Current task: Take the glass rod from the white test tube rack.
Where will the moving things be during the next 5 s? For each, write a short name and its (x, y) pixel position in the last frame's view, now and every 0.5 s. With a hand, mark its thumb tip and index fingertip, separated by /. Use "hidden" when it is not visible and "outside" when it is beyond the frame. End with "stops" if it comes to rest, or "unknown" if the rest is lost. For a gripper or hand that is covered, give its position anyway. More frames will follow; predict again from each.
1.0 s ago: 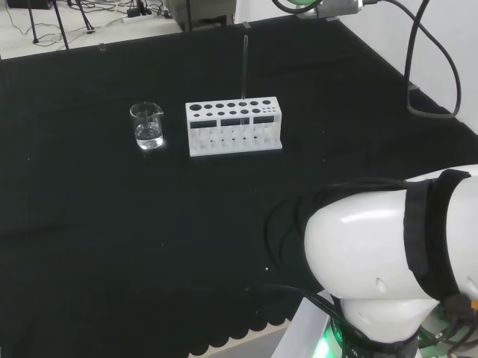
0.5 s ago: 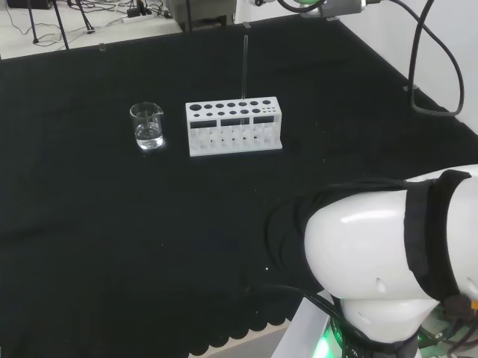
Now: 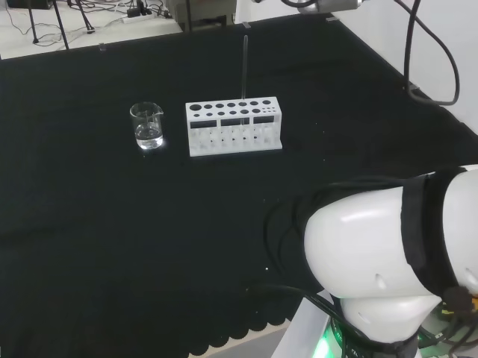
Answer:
white robot hand: outside outside outside outside outside (243, 11)/(238, 15) (243, 27)/(238, 20) (242, 37)/(237, 31) (241, 47)/(236, 41) (241, 52)/(237, 46) (242, 53)/(238, 48)

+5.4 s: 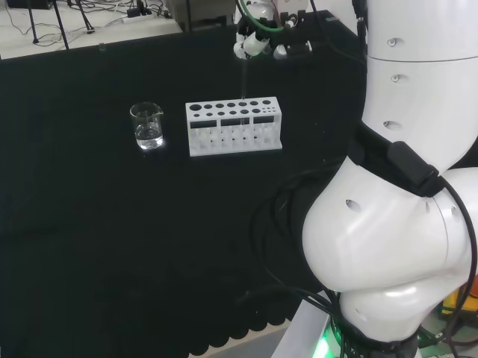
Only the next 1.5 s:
clear glass rod: (243, 88) (243, 85) (243, 76) (243, 65)
white robot hand: (243, 54)/(238, 49) (244, 51)/(240, 45) (244, 43)/(240, 37) (243, 34)/(238, 28)

